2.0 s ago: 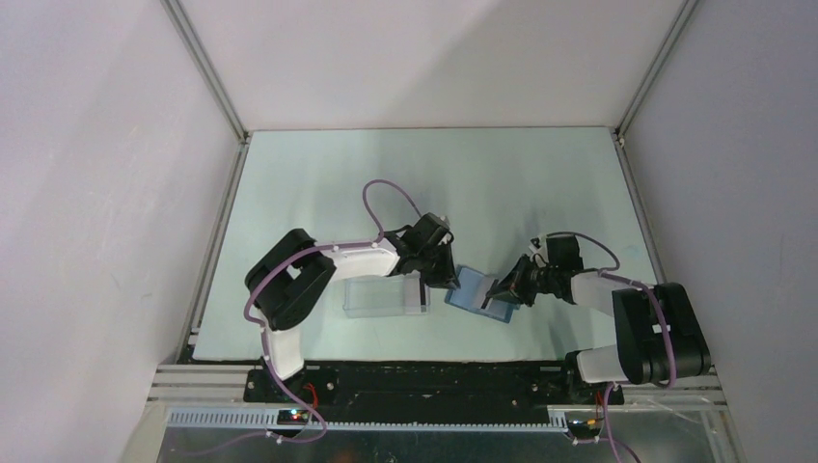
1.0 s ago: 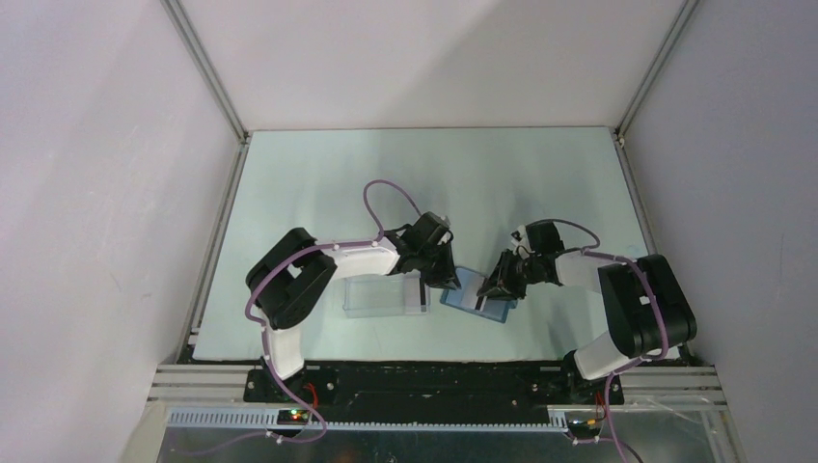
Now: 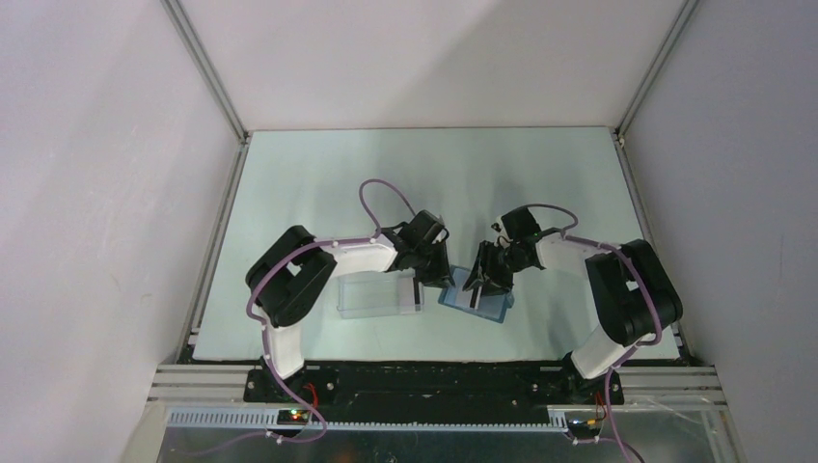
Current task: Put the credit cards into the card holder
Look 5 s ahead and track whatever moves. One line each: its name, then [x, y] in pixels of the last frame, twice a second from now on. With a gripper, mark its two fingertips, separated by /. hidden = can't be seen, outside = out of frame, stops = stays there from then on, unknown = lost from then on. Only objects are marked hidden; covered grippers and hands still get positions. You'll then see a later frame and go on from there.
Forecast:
white card with black stripe: [469, 294] [464, 290] [463, 284] [460, 283] [460, 283] [453, 285] [451, 285] [451, 285] [451, 285] [451, 285] [463, 283]

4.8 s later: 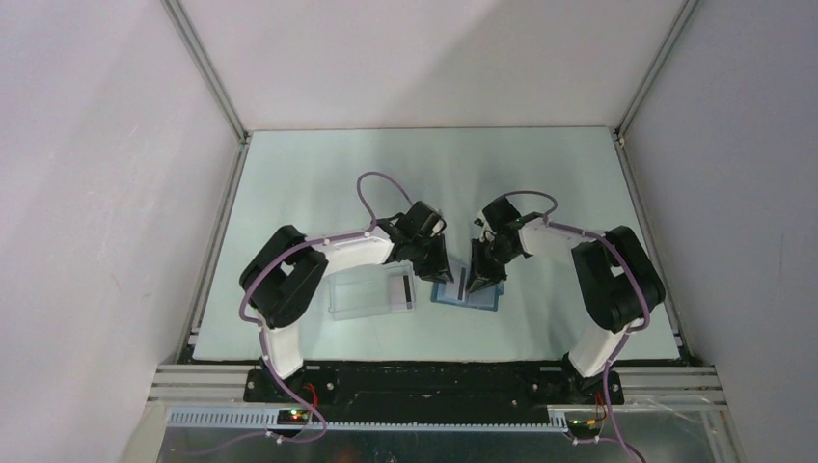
blue card holder: [465, 287] [477, 289] [483, 290] stops
white card with black stripe: [455, 283] [472, 284] hidden hidden hidden hidden hidden hidden hidden hidden hidden
robot's left gripper: [448, 281]/[452, 281] [462, 278]/[468, 276] [486, 285]/[494, 285] [489, 296]/[510, 295] [479, 284]/[499, 280] [414, 255]/[429, 248] [376, 287]/[391, 281] [380, 292]/[389, 289] [389, 292]/[394, 290] stops
robot's right gripper: [468, 290]/[470, 290] [480, 271]/[491, 274] [505, 255]/[519, 261] [507, 256]/[523, 263] [499, 260]/[516, 266] [454, 271]/[473, 275] [414, 281]/[432, 282] [413, 282]/[419, 282] stops

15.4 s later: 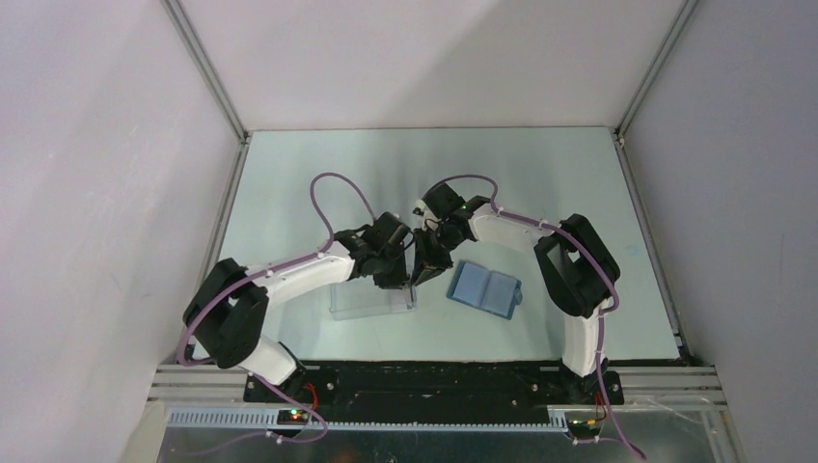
white card with black stripe: [405, 288] [404, 280] [412, 259] [440, 255] [442, 255] [452, 255] [483, 261] [495, 284] [494, 283] [490, 285] [485, 290]
robot's left gripper: [405, 286]/[407, 285] [404, 277]/[404, 277] [408, 253]/[408, 253] [437, 251]/[437, 251] [438, 253]/[438, 253] [436, 255]/[440, 254] [441, 262]/[452, 254] [448, 267]/[464, 263] [441, 286]/[454, 284] stops
robot's right gripper: [413, 284]/[414, 284] [415, 284]/[425, 284] [454, 249]/[470, 254] [461, 256]/[461, 257] [453, 257]/[452, 258] [447, 259]/[447, 259] [488, 268]/[488, 268] [499, 288]/[499, 288] [497, 285]/[497, 285] [491, 289]/[491, 289] [488, 293]/[488, 293]

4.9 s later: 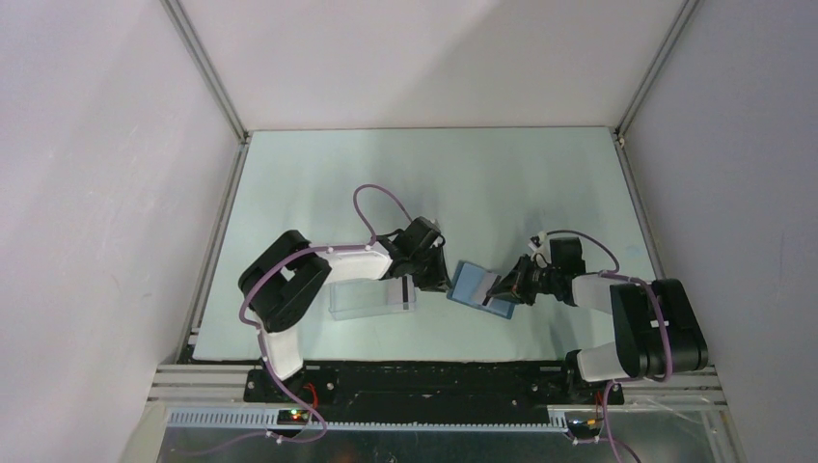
blue card holder: [483, 290] [482, 292] [482, 292] [482, 293] [484, 293] [490, 293] [497, 294] [501, 294] stops
robot's left gripper: [447, 289]/[452, 288] [448, 289]/[453, 288] [449, 289]/[452, 288] [450, 289]/[450, 289] [449, 289]/[449, 289] [448, 289]/[449, 289] [441, 284]/[457, 280] [450, 285]/[467, 279] [459, 291]/[477, 286] [465, 293]/[482, 288] [473, 291]/[488, 287]
robot's right gripper: [488, 293]/[488, 293] [486, 296]/[486, 296] [485, 294]/[485, 294] [475, 293]/[479, 296] [462, 286]/[474, 294] [453, 283]/[472, 294] [465, 289]/[491, 296] [477, 291]/[505, 296] [488, 290]/[517, 295] [504, 286]/[534, 290] [515, 285]/[540, 292]

